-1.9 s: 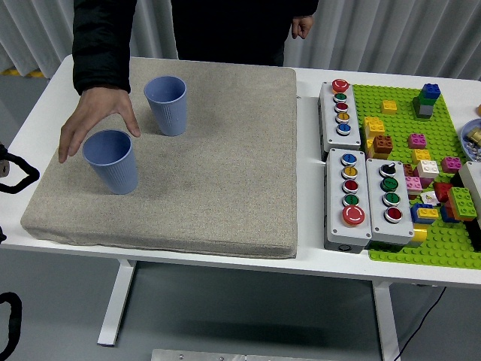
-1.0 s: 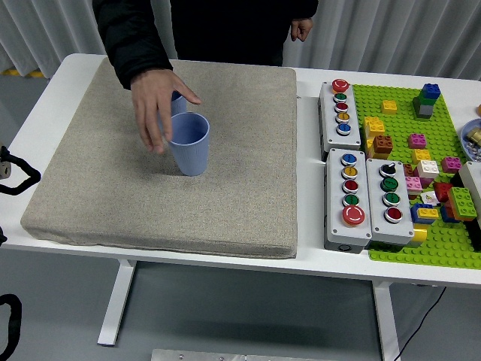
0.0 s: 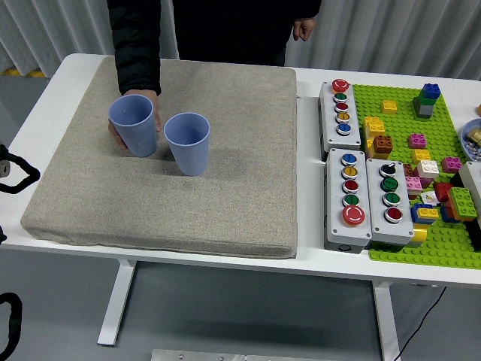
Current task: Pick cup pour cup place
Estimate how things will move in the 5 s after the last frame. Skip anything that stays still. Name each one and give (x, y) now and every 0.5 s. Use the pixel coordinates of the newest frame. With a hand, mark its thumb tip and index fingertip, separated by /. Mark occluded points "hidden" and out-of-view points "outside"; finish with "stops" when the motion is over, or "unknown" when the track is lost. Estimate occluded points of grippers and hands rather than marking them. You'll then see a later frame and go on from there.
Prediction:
blue ribbed plastic cup: (135, 124) (119, 138) stops
human hand on the left: (159, 129)/(125, 148) (145, 146)/(110, 162) (168, 92)/(153, 101) (222, 12)/(220, 20) (260, 7)/(255, 12) outside outside outside outside outside outside
human hand on the right: (295, 40)/(304, 40) (296, 40)/(305, 40) (291, 41)/(298, 42) (262, 41)/(264, 46) outside outside outside outside outside outside outside
white five-fingered robot hand: outside outside outside (26, 35)/(6, 22) (84, 97)/(47, 62) (94, 123)/(50, 76) (90, 137)/(50, 98) (99, 150)/(63, 113) (110, 156)/(76, 120) (125, 159)/(93, 126) (132, 156)/(98, 123)

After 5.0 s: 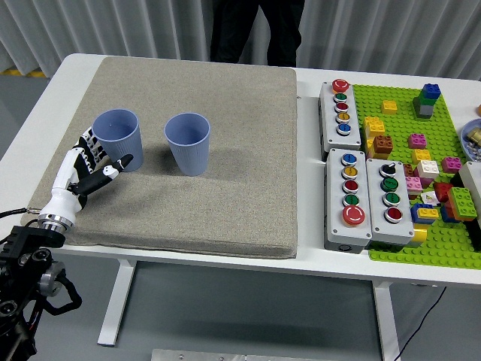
blue ribbed plastic cup: (119, 139) (119, 139) (119, 139) (119, 139) (120, 139) (119, 139) (119, 139) (121, 139) (120, 141) (116, 136) (104, 111)
white five-fingered robot hand: (132, 156)/(98, 123) (135, 154)/(102, 123) (138, 155)/(105, 123) (140, 153)/(108, 120) (142, 152)/(110, 118) (141, 150)/(110, 116) (143, 147)/(110, 114) (145, 144)/(113, 110) (142, 144)/(115, 115) (139, 139)/(113, 111) (130, 121)/(101, 86)

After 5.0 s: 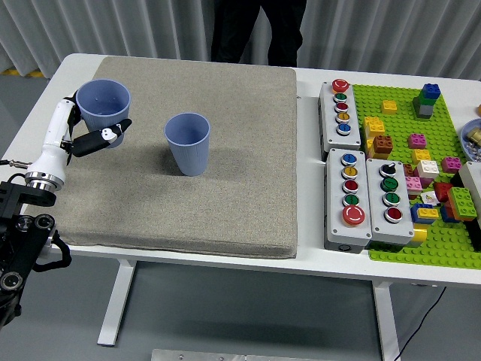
blue ribbed plastic cup: (104, 111) (125, 99) (138, 96) (143, 103) (146, 105) (146, 106) (145, 101) (144, 103) (144, 103) (145, 102) (149, 101)
white five-fingered robot hand: (130, 121)/(101, 86) (147, 119)/(119, 72) (158, 122)/(141, 69) (163, 129)/(153, 79) (165, 130)/(157, 81) (164, 131)/(157, 82) (162, 126)/(157, 77) (160, 127)/(158, 80) (161, 127)/(160, 80) (160, 126)/(161, 79) (163, 125)/(166, 78)

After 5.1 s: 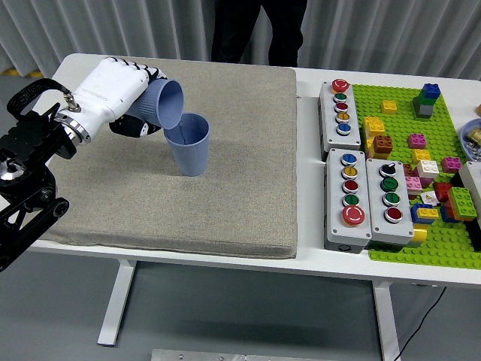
blue ribbed plastic cup: (150, 101) (153, 102) (151, 102) (152, 104) (151, 104) (151, 103) (150, 99) (144, 96) (127, 93) (112, 106) (98, 118)
human hand on the left: outside outside outside outside outside outside outside outside (328, 20)/(326, 31) (336, 28)/(333, 39) (340, 34)/(337, 45)
human hand on the right: outside outside outside outside outside outside outside outside (304, 29)/(302, 39) (312, 32)/(309, 44) (315, 36)/(312, 49)
white five-fingered robot hand: (164, 125)/(167, 77) (165, 126)/(170, 79) (164, 126)/(168, 80) (164, 128)/(167, 82) (162, 128)/(167, 81) (161, 127)/(168, 81) (160, 123)/(167, 77) (156, 120)/(156, 73) (145, 115)/(128, 67) (135, 115)/(107, 80) (120, 115)/(87, 96)

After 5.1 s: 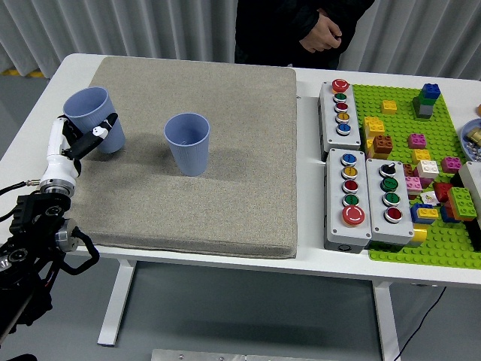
blue ribbed plastic cup: (95, 120) (104, 131) (111, 140) stops
human hand on the left: (340, 35)/(337, 45) (337, 34)/(334, 44) (331, 32)/(331, 41) (292, 49)/(295, 55) (305, 38)/(303, 45) (345, 35)/(337, 45) (346, 39)/(338, 46) (349, 38)/(340, 42) (346, 37)/(338, 40) (339, 38)/(331, 41) (330, 43)/(322, 45)
human hand on the right: (316, 36)/(313, 50) (313, 36)/(310, 50) (309, 36)/(306, 49) (320, 47)/(325, 53) (328, 47)/(335, 48) outside outside outside outside outside outside
white five-fingered robot hand: (116, 115)/(83, 99) (129, 129)/(98, 108) (135, 140)/(106, 116) (141, 143)/(111, 114) (143, 140)/(107, 108) (138, 147)/(102, 111) (133, 154)/(95, 123) (109, 155)/(70, 116) (80, 32)/(36, 0) (61, 0)/(12, 0) (29, 0)/(0, 0)

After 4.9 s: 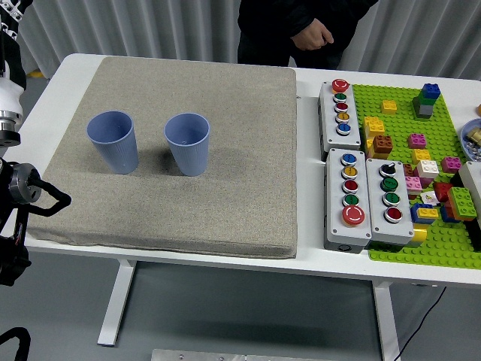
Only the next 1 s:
human hand on the left: (332, 41)/(324, 44) (323, 48)/(315, 50) (323, 48)/(314, 50)
white five-fingered robot hand: (30, 0)/(0, 0) (26, 0)/(0, 0) (20, 3)/(0, 0)

